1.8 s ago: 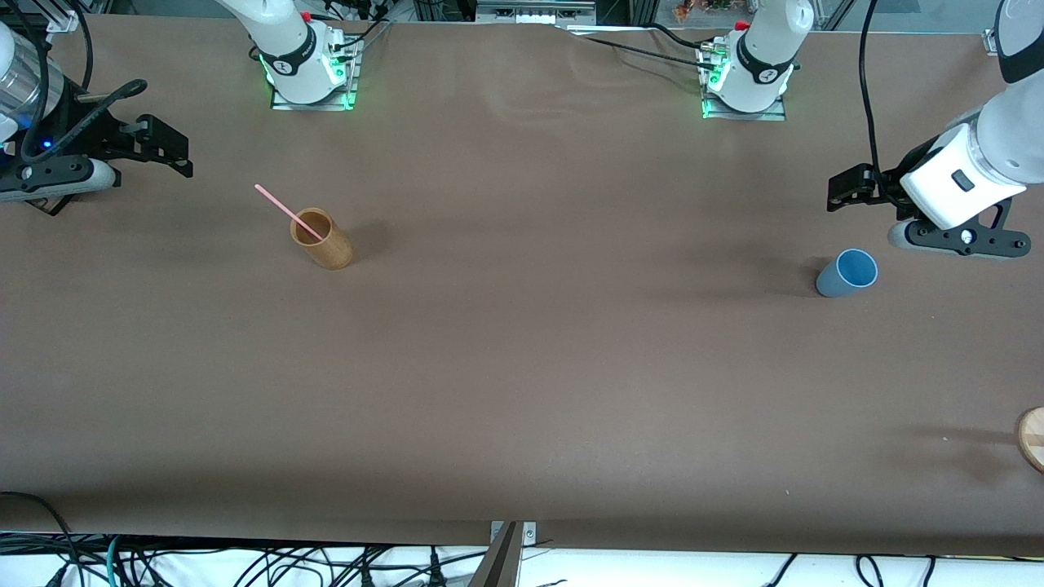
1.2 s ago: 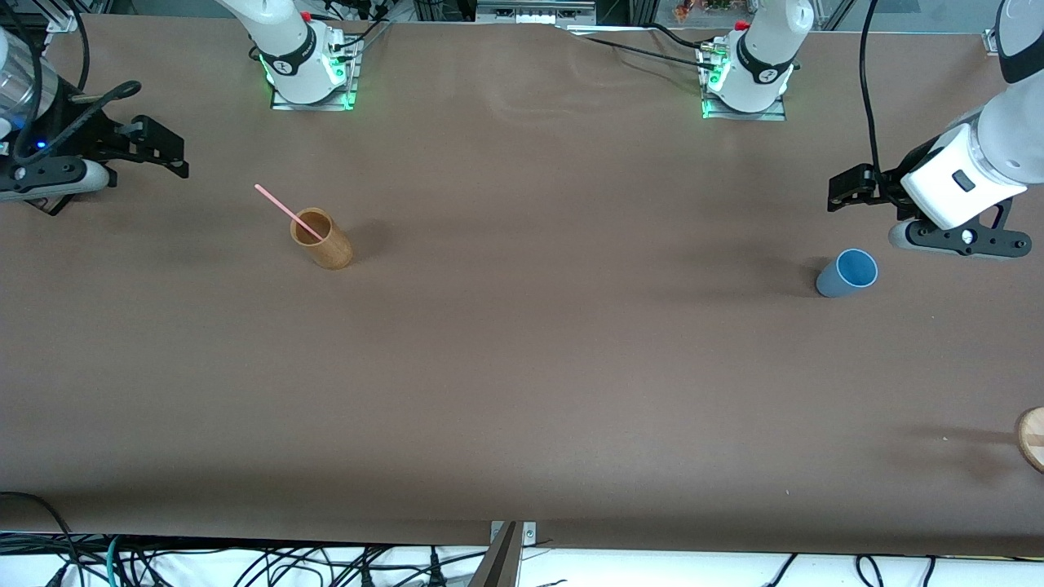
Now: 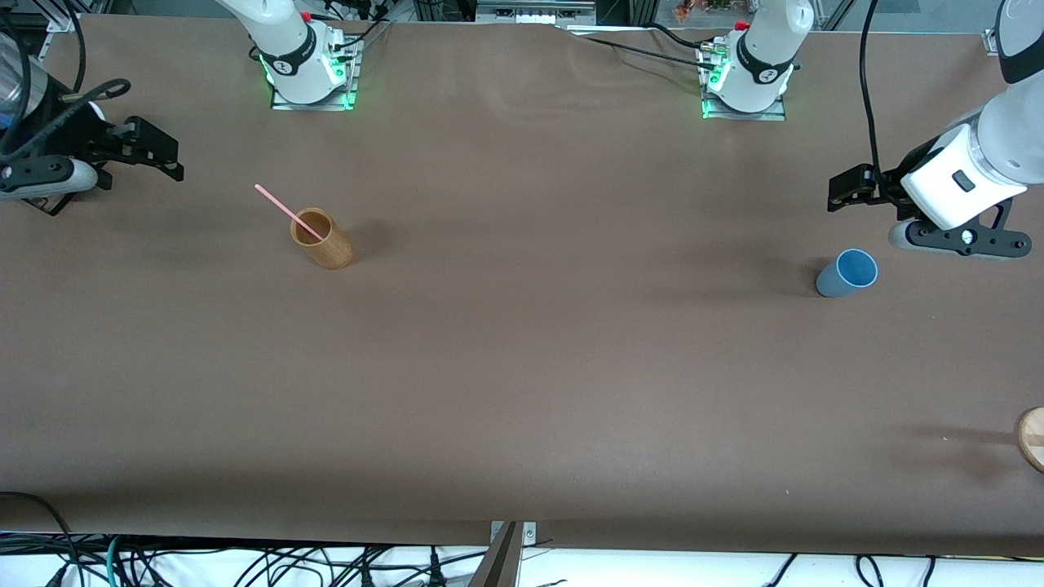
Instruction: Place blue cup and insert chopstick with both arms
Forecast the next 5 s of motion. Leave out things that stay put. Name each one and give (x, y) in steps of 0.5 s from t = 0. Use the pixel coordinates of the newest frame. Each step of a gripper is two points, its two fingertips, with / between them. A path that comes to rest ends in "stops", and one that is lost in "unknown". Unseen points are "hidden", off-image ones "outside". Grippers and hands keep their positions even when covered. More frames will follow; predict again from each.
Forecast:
robot's left gripper: (833, 204)/(899, 211) (833, 204)/(899, 211) (834, 204)/(899, 211) (835, 204)/(900, 211) (836, 204)/(902, 211) (836, 204)/(902, 211) (838, 204)/(904, 211) (838, 204)/(904, 211) (851, 239)/(914, 241) (836, 263)/(890, 263) (808, 263)/(853, 263)

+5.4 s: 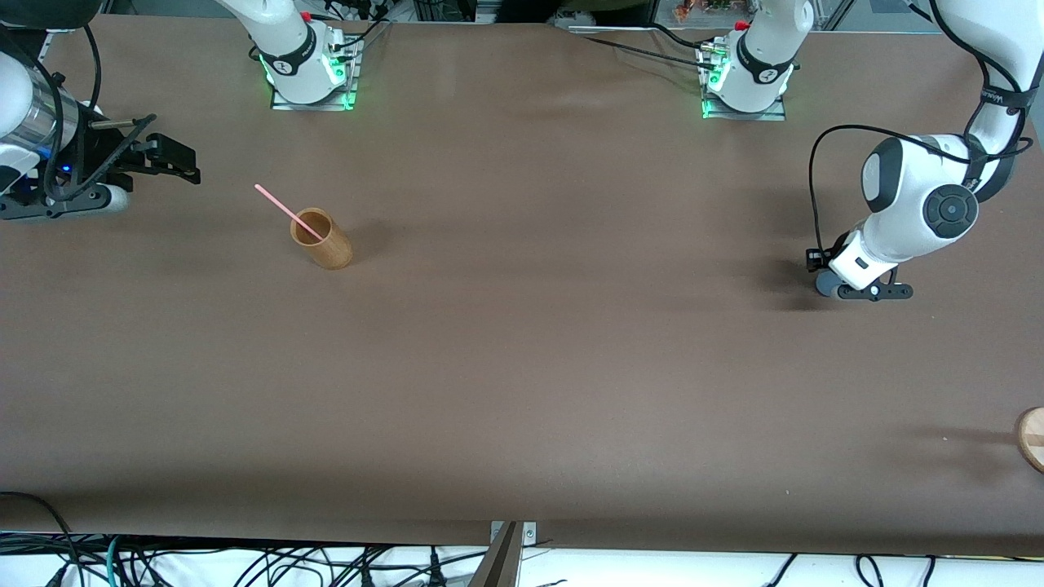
blue cup: (845, 272) (837, 275) (830, 279) hidden hidden hidden hidden (551, 249) stops
black rack with white mugs: (39, 163) hidden hidden (39, 163) (39, 164) (37, 177) (3, 312) (0, 367) stops
robot's left gripper: (815, 265)/(836, 265) (834, 274)/(837, 273) (781, 275)/(784, 276) (623, 247)/(626, 247) (541, 237)/(544, 237) (532, 253)/(547, 254) (525, 247)/(570, 249) (580, 245)/(632, 241) (650, 266)/(705, 264) (682, 272)/(738, 275) (729, 270)/(789, 273)
robot's right gripper: (135, 190)/(196, 183) (146, 201)/(204, 195) (185, 223)/(237, 218) (214, 222)/(260, 218) (230, 217)/(272, 213) (247, 216)/(284, 212) (256, 213)/(288, 209) (261, 212)/(286, 210) (266, 210)/(285, 208) (270, 209)/(282, 208) (280, 208)/(284, 208)

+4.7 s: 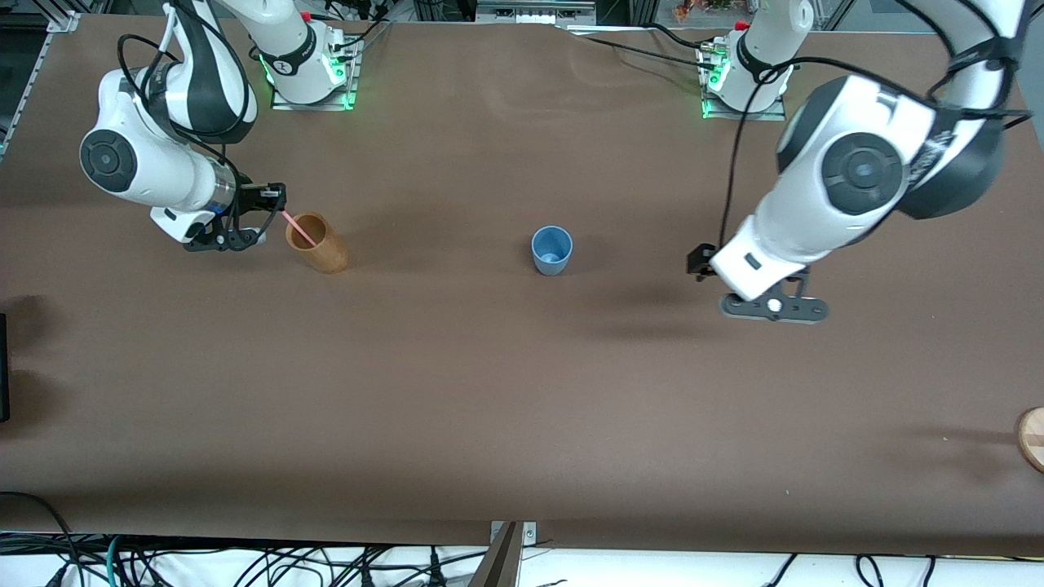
pink chopstick: (295, 225) (294, 233) (286, 241) (301, 224) (360, 211) (441, 207) (524, 203) (549, 206) (553, 214) (552, 219) (551, 223)
wooden cup: (316, 243) (310, 248) (311, 263) (310, 271) stops
black rack with white mugs: (0, 362) (0, 360) (0, 360) (0, 340) (1, 315) (6, 306) stops
robot's left gripper: (701, 275)/(759, 279) (734, 265)/(795, 268) (747, 260)/(809, 261) (767, 256)/(832, 256) (781, 256)/(846, 258) (784, 256)/(848, 258) (784, 255)/(848, 258) (784, 255)/(848, 257) (779, 246)/(844, 249) stops
robot's right gripper: (275, 209)/(282, 208) (279, 210)/(283, 210) (258, 212)/(262, 211) (272, 201)/(276, 200) (339, 191)/(344, 190) (449, 193)/(454, 193) (523, 180)/(528, 181) (547, 179)/(551, 180) (547, 181)/(552, 182) (536, 179)/(563, 185) (502, 194)/(550, 205)

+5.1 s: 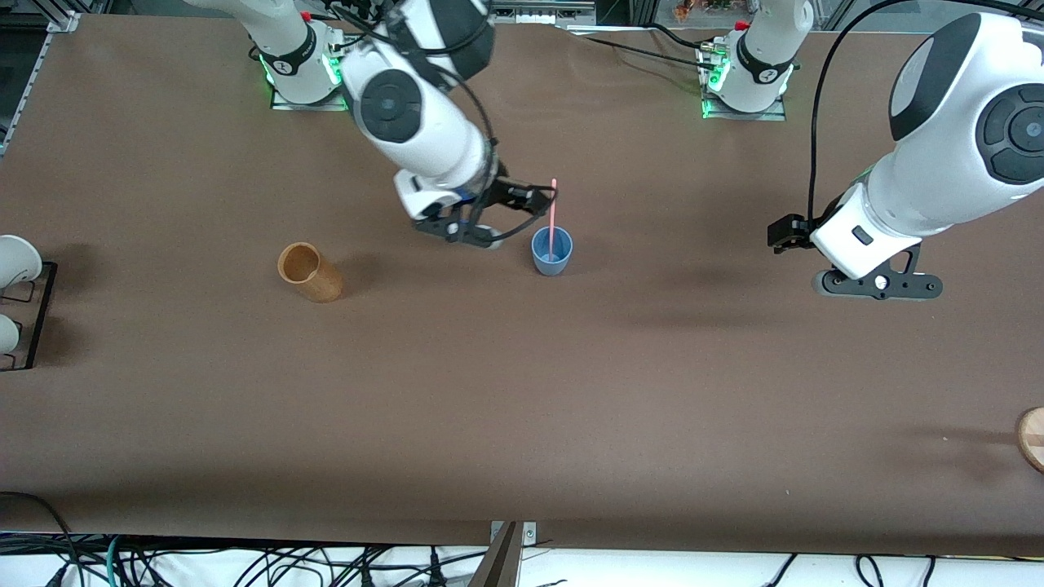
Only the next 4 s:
robot's left gripper: (780, 246)/(844, 249) (780, 246)/(844, 249) (780, 246)/(844, 249) (777, 245)/(841, 248) (775, 244)/(840, 248) (797, 250)/(864, 252) (829, 241)/(898, 243) (832, 225)/(901, 233) (818, 219)/(885, 224)
robot's right gripper: (487, 202)/(535, 214) (310, 224)/(362, 233) (131, 199)/(190, 200) (123, 195)/(185, 196) (124, 196)/(187, 196) (133, 201)/(196, 200) (132, 199)/(196, 198) stops

